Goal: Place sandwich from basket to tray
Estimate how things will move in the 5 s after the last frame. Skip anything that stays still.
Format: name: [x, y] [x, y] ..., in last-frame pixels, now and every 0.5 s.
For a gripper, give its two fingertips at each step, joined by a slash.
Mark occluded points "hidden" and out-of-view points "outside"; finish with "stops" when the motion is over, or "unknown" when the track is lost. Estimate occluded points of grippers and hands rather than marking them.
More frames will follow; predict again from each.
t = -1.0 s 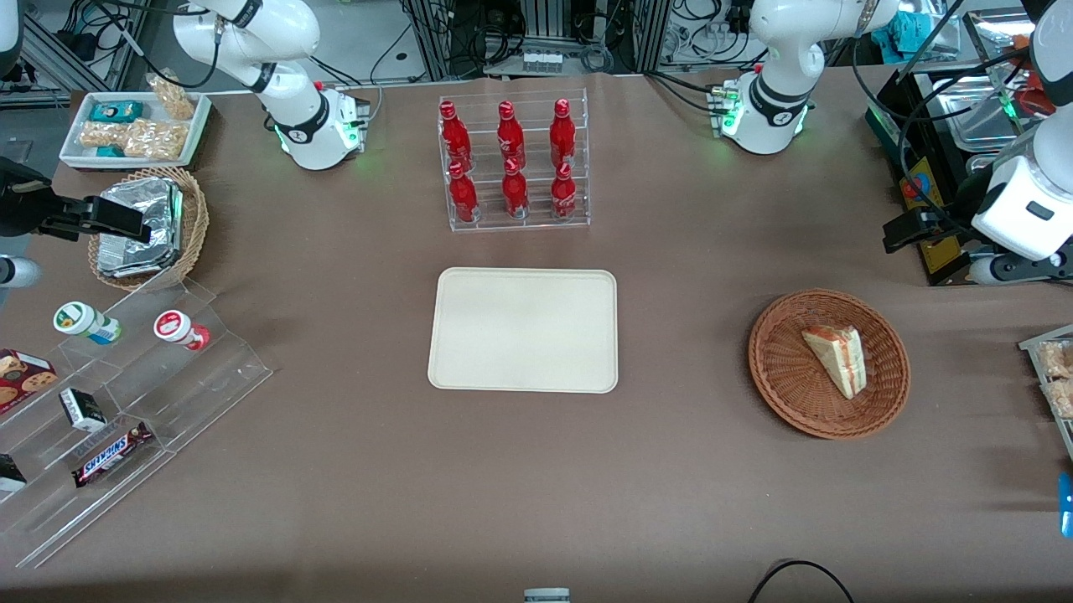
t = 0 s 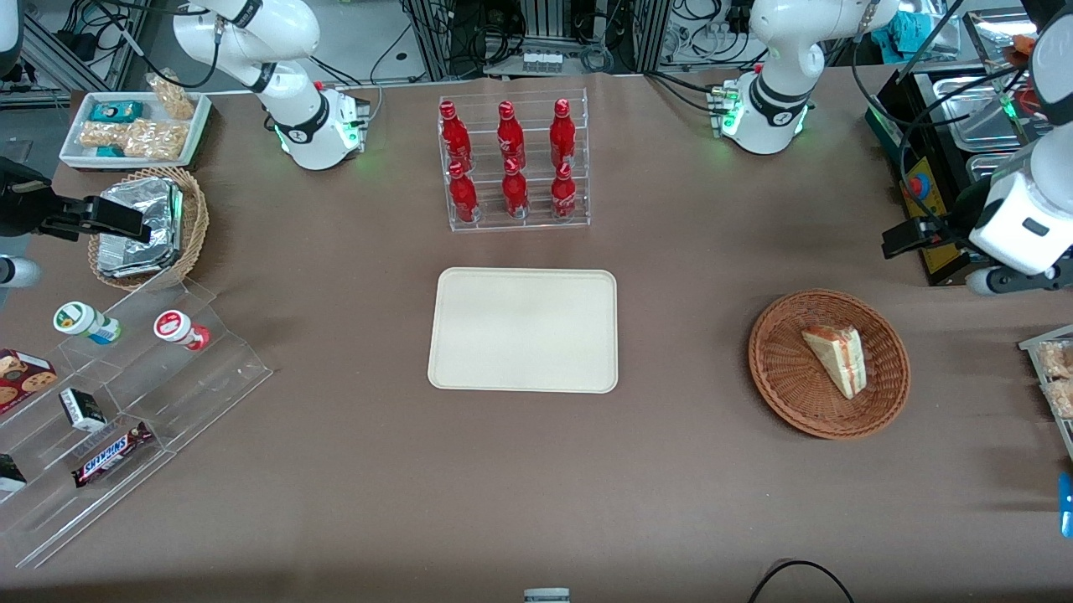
triangular sandwich: [838, 358] [838, 358] [838, 358] [838, 358] [838, 359] [834, 360] [817, 349] [699, 324] [595, 320] hidden hidden
gripper: [888, 251]/[953, 242] [862, 288]/[919, 278] [828, 338]/[876, 325] [828, 346]/[871, 331] [819, 359]/[858, 344] [827, 355]/[839, 351] [818, 341]/[824, 339] [692, 298]/[700, 298] [591, 295]/[598, 295] [546, 298]/[553, 299] [534, 306]/[544, 306]

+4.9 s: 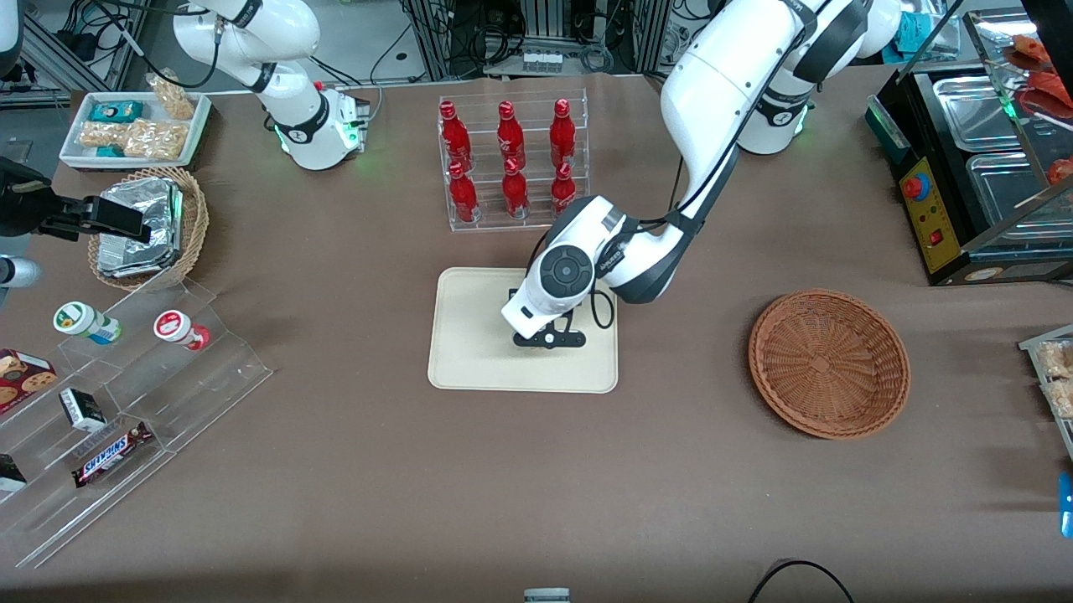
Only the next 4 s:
gripper: [535, 304]/[545, 304] [523, 308]/[542, 308] [515, 313]/[555, 308] [524, 317]/[568, 311] [647, 285]/[702, 267] [790, 240]/[853, 222] [854, 216]/[920, 197] [894, 211]/[959, 186] [914, 202]/[978, 182]

